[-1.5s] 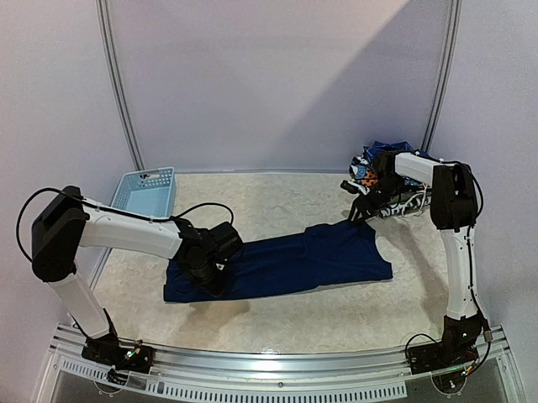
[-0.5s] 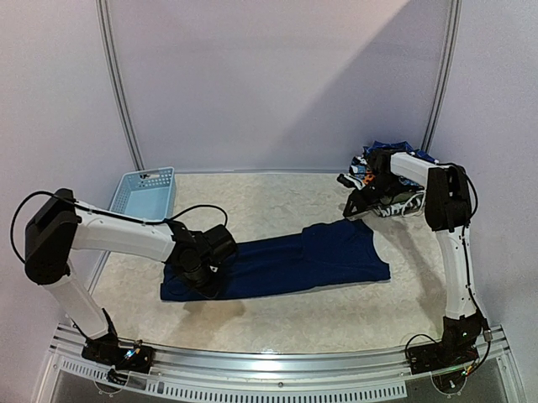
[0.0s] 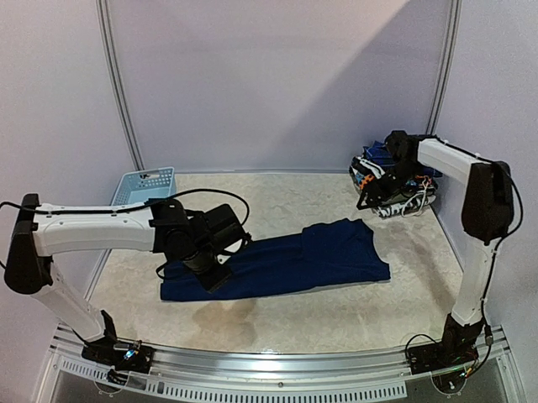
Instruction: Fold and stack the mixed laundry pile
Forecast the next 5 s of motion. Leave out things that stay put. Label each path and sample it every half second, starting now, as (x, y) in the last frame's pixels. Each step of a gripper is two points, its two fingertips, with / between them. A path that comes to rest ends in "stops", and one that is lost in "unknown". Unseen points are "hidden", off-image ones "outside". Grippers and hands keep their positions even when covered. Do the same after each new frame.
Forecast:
navy blue shirt: (285, 262) (285, 262) (285, 262) (282, 262) (276, 261) (270, 263) (266, 268) (265, 267) (263, 267) (270, 259) (275, 253)
robot's left gripper: (213, 269)/(224, 284) (193, 282)/(198, 298) (191, 296)/(193, 306) (198, 304)/(198, 304) (205, 312)/(205, 312) (220, 319)/(220, 319) (261, 318)/(263, 330) (249, 299)/(258, 314) (236, 314)/(249, 327) (244, 310)/(256, 325) (254, 306)/(265, 321)
robot's right gripper: (358, 208)/(367, 204) (370, 228)/(378, 222) (372, 231)/(380, 225) (374, 248)/(382, 241) (363, 249)/(366, 247) (336, 216)/(337, 214) (316, 199)/(322, 188) (331, 184)/(346, 174) (331, 228)/(347, 229) (327, 217)/(331, 218) (317, 196)/(328, 196)

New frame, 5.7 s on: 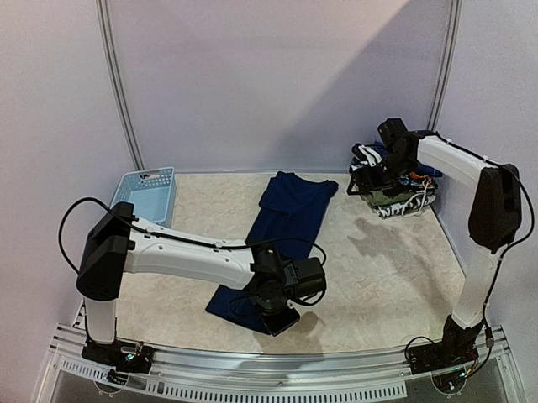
navy blue shirt: (276, 253) (278, 253) (302, 264) (306, 266) stops
robot's left gripper: (272, 316)/(283, 330) (278, 328)/(278, 328) (342, 333)/(342, 334) (319, 304)/(329, 320) (281, 314)/(295, 318) (297, 330)/(308, 331) (309, 339)/(317, 340) (309, 341)/(311, 342) (301, 340)/(305, 341) (266, 313)/(270, 337) (256, 316)/(250, 334)
robot's right gripper: (348, 193)/(367, 189) (356, 200)/(375, 195) (376, 200)/(395, 195) (380, 192)/(400, 188) (351, 250)/(359, 247) (357, 282)/(362, 273) (357, 282)/(362, 272) (357, 282)/(362, 272) (365, 291)/(369, 278) (375, 304)/(368, 279) (359, 345)/(344, 326)

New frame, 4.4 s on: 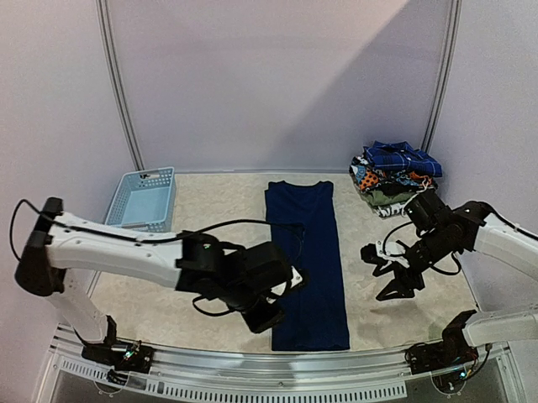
navy blue shirt: (306, 266) (306, 266) (306, 266) (306, 266) (306, 266) (306, 266) (305, 255) (306, 246) (305, 240) (305, 236) (304, 234)
robot's left gripper: (272, 313)/(281, 326) (256, 314)/(252, 334) (259, 321)/(251, 337) (270, 331)/(259, 344) (285, 332)/(275, 342) (275, 340)/(275, 340) (276, 310)/(276, 310) (280, 279)/(280, 279) (277, 252)/(277, 252) (279, 242)/(279, 242) (279, 235)/(279, 235)
robot's right gripper: (378, 299)/(374, 275) (362, 338)/(348, 317) (350, 344)/(336, 329) (347, 340)/(343, 336) (349, 340)/(347, 338) (350, 332)/(350, 331) (352, 310)/(351, 309) (353, 267)/(353, 266) (344, 240)/(344, 239) (338, 234)/(338, 234) (333, 228)/(333, 227)

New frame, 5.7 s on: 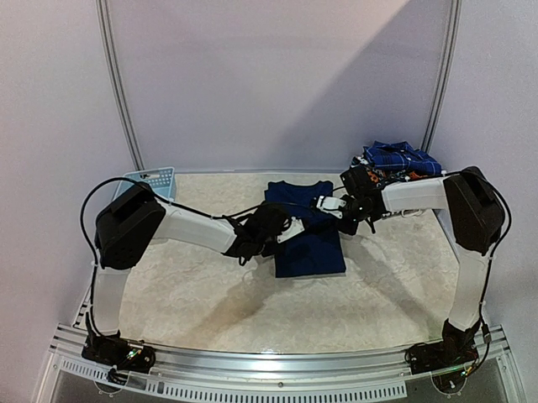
navy blue shirt: (304, 230) (304, 230) (304, 230) (304, 230) (304, 230) (304, 229) (308, 235) (312, 239) (308, 231) (307, 227) (307, 227)
robot's left gripper: (275, 229)/(276, 232) (257, 203)/(267, 222) (282, 267)/(280, 285) (283, 273)/(281, 291) (286, 268)/(285, 281) (283, 273)/(283, 273) (289, 253)/(289, 253) (289, 232)/(289, 233) (283, 200)/(283, 200) (269, 186)/(280, 201) (284, 174)/(300, 179)
robot's right gripper: (335, 222)/(336, 221) (353, 208)/(362, 191) (349, 277)/(346, 261) (346, 283)/(342, 267) (343, 279)/(340, 266) (341, 269)/(341, 267) (356, 254)/(356, 252) (353, 225)/(353, 223) (332, 190)/(333, 189) (332, 204)/(345, 192) (336, 191)/(352, 193)

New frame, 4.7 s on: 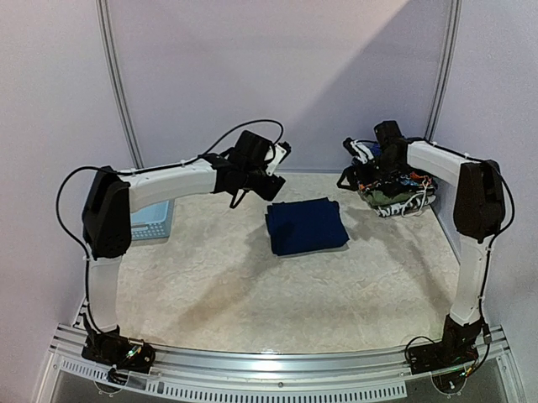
navy blue shirt: (307, 227) (307, 227) (307, 227) (307, 227) (309, 223) (334, 201) (359, 174) (373, 152) (383, 143) (390, 144) (398, 145)
robot's left gripper: (265, 175)/(281, 187) (296, 195)/(310, 196) (296, 214)/(307, 211) (293, 218)/(303, 214) (281, 215)/(292, 212) (252, 181)/(266, 180) (251, 195)/(265, 195) (251, 203)/(266, 205) (257, 207)/(272, 209) (265, 211)/(279, 214) (266, 215)/(280, 217)
robot's right gripper: (338, 186)/(356, 178) (332, 207)/(347, 215) (330, 210)/(343, 222) (318, 213)/(328, 222) (318, 221)/(320, 221) (339, 182)/(341, 182) (356, 161)/(358, 161) (374, 134)/(376, 134) (395, 122)/(397, 122) (401, 131)/(403, 131) (410, 131)/(412, 130)

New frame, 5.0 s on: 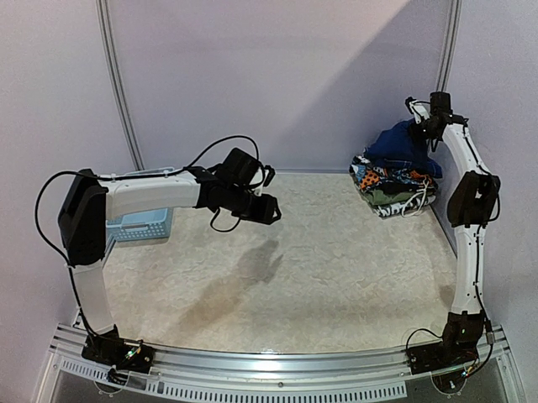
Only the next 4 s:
navy blue shirt: (398, 145) (398, 149) (397, 153) (397, 154) (397, 154) (402, 154) (405, 155) stops
robot's left gripper: (266, 215)/(281, 217) (267, 217)/(281, 220) (261, 228)/(275, 232) (259, 230)/(274, 234) (259, 231)/(273, 235) (260, 232)/(274, 235) (260, 232)/(275, 235) (229, 199)/(251, 209) (191, 173)/(224, 186)
robot's right gripper: (411, 131)/(413, 130) (408, 133)/(425, 124) (400, 132)/(407, 120) (410, 163)/(415, 148) (417, 156)/(418, 153) (435, 159)/(435, 158) (439, 156)/(440, 147) (435, 161)/(447, 134) (405, 181)/(427, 175)

